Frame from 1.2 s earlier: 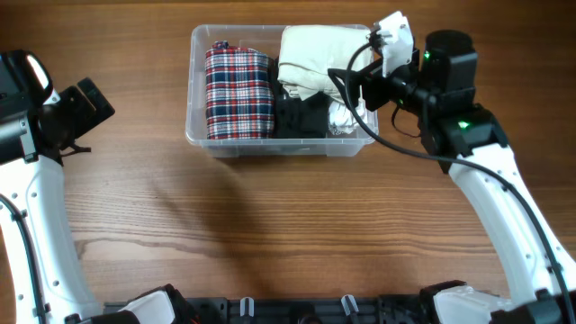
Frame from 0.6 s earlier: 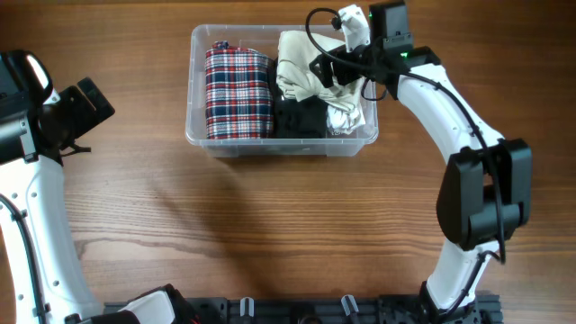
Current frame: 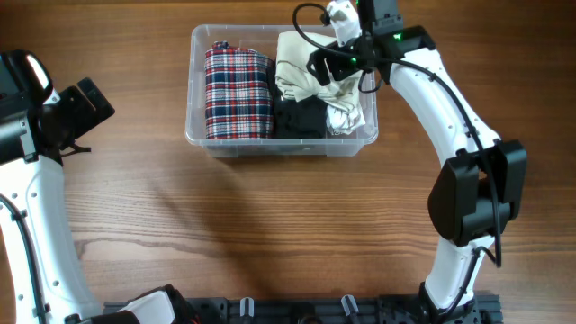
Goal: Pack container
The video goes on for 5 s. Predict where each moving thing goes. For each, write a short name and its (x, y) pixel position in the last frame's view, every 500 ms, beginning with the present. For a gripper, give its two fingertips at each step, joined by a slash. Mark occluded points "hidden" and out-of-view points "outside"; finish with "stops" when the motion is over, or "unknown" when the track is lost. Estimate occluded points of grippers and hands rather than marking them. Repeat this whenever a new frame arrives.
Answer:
robot's left gripper: (54, 129)/(100, 100) (54, 129)/(100, 100) (54, 129)/(100, 100) (54, 129)/(100, 100) (54, 129)/(100, 100) (61, 118)/(114, 93) (129, 109)/(187, 114) (146, 153)/(197, 160) (147, 165)/(194, 166) (152, 172)/(197, 171) (152, 172)/(197, 171)
robot's right gripper: (309, 68)/(344, 49) (283, 84)/(314, 60) (284, 87)/(315, 65) (407, 28)/(466, 8) (421, 28)/(482, 11) stops

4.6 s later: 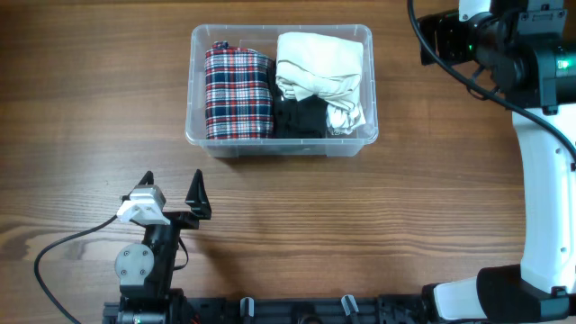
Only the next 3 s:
robot's right gripper: (421, 29)/(482, 11) (427, 30)/(491, 12) (447, 86)/(514, 78) (408, 159)/(457, 154) (403, 167)/(449, 163) stops

